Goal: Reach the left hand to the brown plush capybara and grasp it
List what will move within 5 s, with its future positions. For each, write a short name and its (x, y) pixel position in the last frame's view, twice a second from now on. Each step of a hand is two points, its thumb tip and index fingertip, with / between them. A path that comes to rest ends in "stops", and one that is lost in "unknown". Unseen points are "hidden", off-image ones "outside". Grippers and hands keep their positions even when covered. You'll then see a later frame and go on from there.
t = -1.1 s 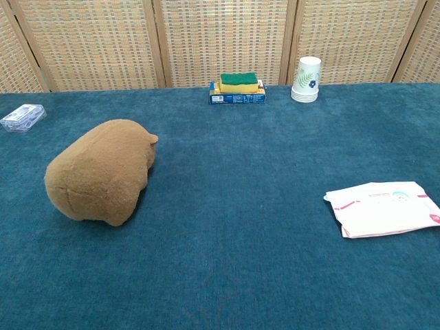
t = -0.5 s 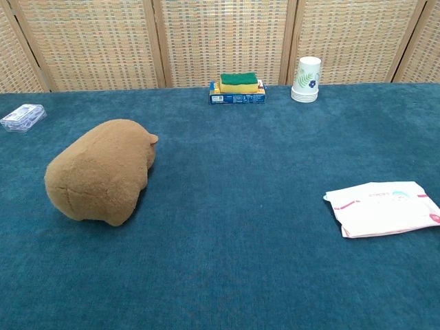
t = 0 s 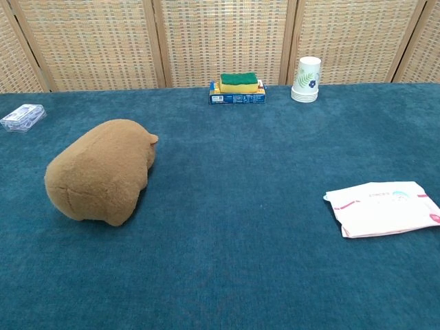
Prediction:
left robot hand: outside outside (0, 105)/(16, 79) (50, 112)/(58, 99) (80, 124)/(85, 117) (95, 127)/(99, 122) (99, 131)/(106, 125) (101, 132)/(110, 124) (106, 130)/(115, 123) stops

